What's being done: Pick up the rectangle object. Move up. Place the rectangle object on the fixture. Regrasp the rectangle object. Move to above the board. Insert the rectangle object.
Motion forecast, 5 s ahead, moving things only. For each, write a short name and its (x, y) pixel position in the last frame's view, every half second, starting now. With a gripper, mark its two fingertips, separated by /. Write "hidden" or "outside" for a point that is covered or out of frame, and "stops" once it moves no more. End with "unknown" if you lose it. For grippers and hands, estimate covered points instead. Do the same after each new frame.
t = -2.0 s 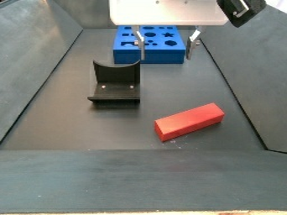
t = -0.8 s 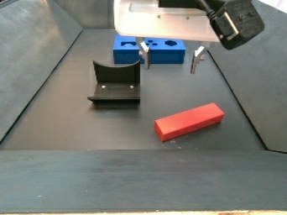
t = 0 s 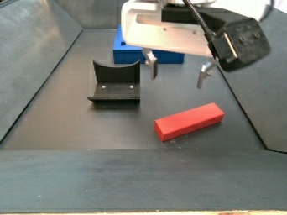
red rectangular block: (189, 121) (189, 121) (189, 121) (189, 121) (189, 121) (189, 121) (188, 121) (187, 121) (185, 121) (185, 121) (185, 116)
gripper: (157, 78)/(196, 86) (162, 90)/(201, 103) (163, 103)/(195, 122) (162, 111)/(192, 131) (162, 117)/(190, 138) (162, 117)/(190, 138) (163, 118)/(191, 139) (170, 123)/(183, 132) (170, 123)/(183, 132) (170, 123)/(183, 133) (169, 118)/(183, 128)

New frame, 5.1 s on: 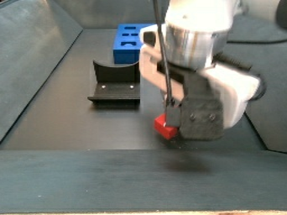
red rectangular block: (186, 114) (191, 97) (194, 76) (198, 53) (175, 50) (158, 48) (141, 37) (124, 23) (115, 22) (115, 36) (116, 55)
gripper: (170, 115)/(184, 124) (173, 100)/(188, 109) (175, 81)/(192, 90) (180, 54)/(200, 63) (160, 57)/(179, 62) (146, 60)/(165, 61) (135, 61)/(154, 60) (113, 31)/(132, 31) (104, 28)/(123, 28) (107, 49)/(124, 49) (107, 74)/(123, 73)

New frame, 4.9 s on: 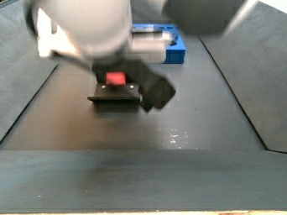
red rectangular block: (116, 53) (117, 63) (117, 68) stops
gripper: (108, 70)/(123, 69) (107, 81)/(122, 80) (96, 75)/(130, 74) (91, 52)/(128, 52) (88, 31)/(126, 30) outside outside outside outside outside outside

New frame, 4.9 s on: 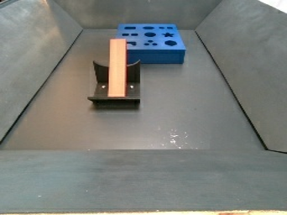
red rectangular block: (117, 68) (117, 68) (117, 68) (117, 68) (117, 67) (115, 60) (112, 38) (125, 8) hidden hidden hidden
gripper: outside outside (96, 13)/(132, 11) (99, 38)/(132, 37) (102, 57)/(133, 55) (110, 55)/(123, 54) (106, 31)/(121, 30) outside outside outside outside

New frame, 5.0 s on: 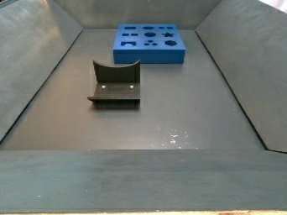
red rectangular block: hidden hidden hidden (149, 2) (146, 3) (143, 4) (140, 5) (137, 6) (135, 7) (133, 8) (131, 9)

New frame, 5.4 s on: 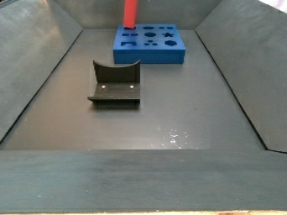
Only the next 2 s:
gripper: outside outside outside (129, 5)/(138, 6) (128, 5)/(138, 6)

